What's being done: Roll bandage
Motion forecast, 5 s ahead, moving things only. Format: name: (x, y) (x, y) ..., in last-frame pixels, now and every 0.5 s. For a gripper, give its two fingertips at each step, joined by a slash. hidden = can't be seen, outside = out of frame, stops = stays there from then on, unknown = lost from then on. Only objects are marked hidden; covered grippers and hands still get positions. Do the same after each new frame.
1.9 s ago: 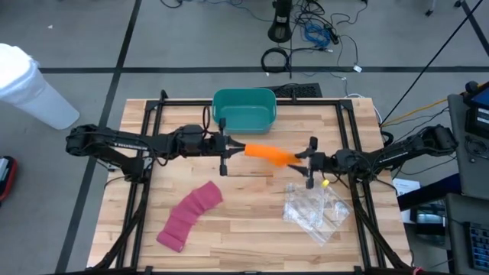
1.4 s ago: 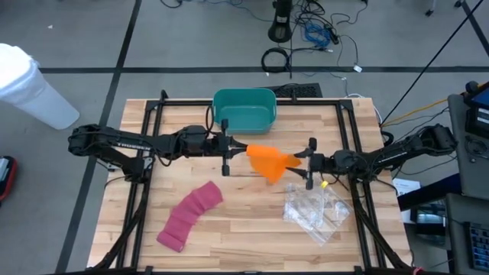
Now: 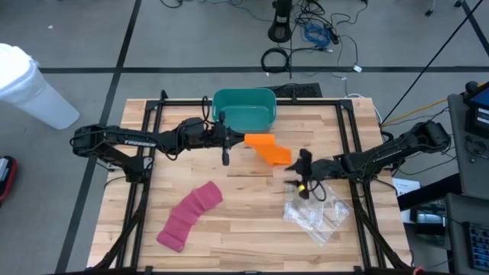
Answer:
orange bandage: (268, 150) (268, 151) (267, 153) (267, 156) (266, 161) (263, 166) (263, 171) (263, 173) (263, 173) (264, 170) (263, 167)
robot's left gripper: (249, 137)/(249, 137) (251, 143)/(251, 144) (251, 143)/(251, 143) (251, 140)/(251, 141) (253, 142)/(253, 142) (252, 142)/(252, 142) (253, 145)/(253, 145) (252, 151)/(252, 151) (253, 150)/(253, 150) (251, 146)/(252, 146) (251, 141)/(251, 142)
robot's right gripper: (283, 183)/(284, 172) (276, 165)/(279, 154) (270, 158)/(271, 154) (269, 177)/(269, 177) (267, 187)/(267, 187) (262, 186)/(262, 186) (265, 190)/(265, 186) (273, 177)/(275, 166) (271, 173)/(273, 162) (265, 173)/(265, 172) (262, 191)/(262, 191)

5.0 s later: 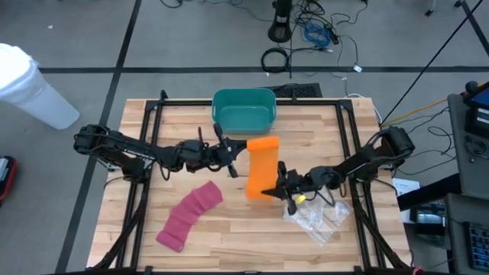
orange bandage: (263, 167) (264, 169) (265, 162) (266, 150) (269, 158) (271, 161) (269, 167) (267, 173) (268, 171) (276, 154) (270, 166)
robot's left gripper: (251, 141)/(251, 142) (252, 145)/(252, 146) (254, 157)/(254, 158) (254, 161)/(254, 162) (254, 170)/(254, 171) (255, 170)/(255, 171) (255, 179)/(254, 179) (252, 178)/(251, 179) (253, 178)/(252, 179) (254, 166)/(254, 166) (255, 167)/(255, 168)
robot's right gripper: (262, 191)/(262, 191) (267, 175)/(267, 175) (270, 133)/(270, 133) (268, 122)/(269, 120) (271, 137)/(277, 121) (278, 140)/(284, 129) (267, 148)/(271, 135) (271, 165)/(274, 150) (278, 159)/(278, 144) (291, 129)/(298, 113) (278, 141)/(281, 129)

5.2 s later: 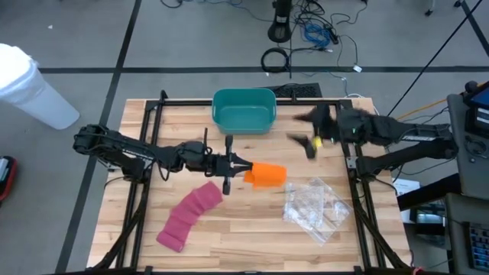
orange bandage: (266, 174) (271, 159) (269, 156) (269, 157) (269, 158) (271, 159) (275, 165) (271, 172) (266, 175) stops
robot's left gripper: (256, 166)/(256, 167) (256, 147)/(256, 148) (256, 147)/(256, 148) (256, 147)/(256, 148) (256, 149)/(256, 150) (254, 169)/(254, 170) (254, 173)/(254, 174) (255, 167)/(255, 168) stops
robot's right gripper: (286, 140)/(291, 123) (283, 178)/(285, 161) (282, 175)/(285, 160) (277, 173)/(277, 163) (279, 175)/(279, 175) (288, 128)/(288, 128) (294, 149)/(296, 142) (295, 181)/(295, 172) (291, 176)/(292, 166) (286, 179)/(290, 170) (283, 175)/(286, 165)

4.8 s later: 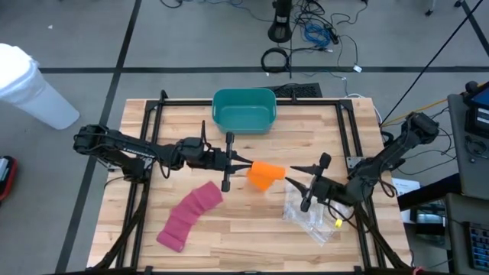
robot's left gripper: (256, 164)/(256, 165) (256, 163)/(256, 163) (256, 164)/(256, 165) (256, 162)/(255, 171) (256, 164)/(256, 165) (256, 167)/(256, 167) (256, 162)/(256, 162) (257, 158)/(257, 159) (257, 153)/(257, 154) (256, 152)/(256, 153) (261, 154)/(261, 155)
robot's right gripper: (286, 176)/(290, 167) (279, 170)/(283, 161) (280, 162)/(281, 161) (279, 163)/(279, 163) (279, 163)/(279, 163) (290, 166)/(293, 156) (286, 183)/(288, 171) (267, 177)/(270, 167) (263, 191)/(263, 191) (270, 191)/(270, 191) (271, 172)/(271, 172)

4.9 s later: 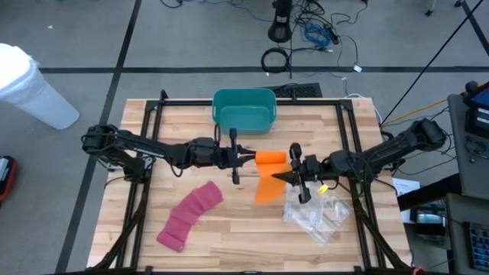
orange bandage: (271, 174) (273, 173) (275, 171) (276, 173) (271, 192) (269, 193) (270, 172) (269, 162) (266, 160) (263, 159) (262, 158)
robot's left gripper: (260, 154)/(260, 154) (262, 160)/(262, 161) (262, 169)/(262, 169) (260, 181)/(260, 181) (258, 191)/(257, 191) (261, 185)/(261, 185) (261, 162)/(261, 163) (261, 152)/(261, 153) (261, 151)/(261, 152) (250, 143)/(250, 143) (250, 144)/(250, 144)
robot's right gripper: (272, 174)/(272, 174) (275, 151)/(275, 151) (273, 138)/(275, 134) (277, 151)/(277, 145) (287, 151)/(289, 145) (292, 158)/(297, 149) (288, 181)/(287, 169) (281, 169)/(284, 158) (266, 166)/(267, 160) (264, 177)/(264, 177) (256, 194)/(256, 194)

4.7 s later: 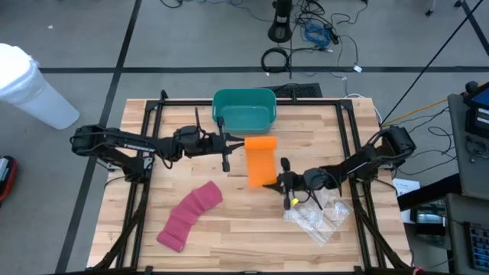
orange bandage: (261, 159) (263, 158) (264, 156) (266, 153) (265, 153) (266, 152) (265, 155) (265, 162) (265, 169) stops
robot's left gripper: (250, 142)/(250, 142) (249, 145)/(249, 145) (250, 146)/(250, 147) (254, 149)/(254, 149) (254, 159)/(254, 160) (254, 160)/(254, 161) (254, 163)/(254, 163) stops
robot's right gripper: (262, 185)/(262, 185) (260, 188)/(260, 188) (269, 170)/(269, 170) (270, 151)/(270, 151) (266, 137)/(266, 137) (266, 137)/(268, 132) (265, 144)/(265, 137) (266, 143)/(266, 137) (273, 135)/(274, 130) (278, 137)/(280, 128) (281, 153)/(282, 143)

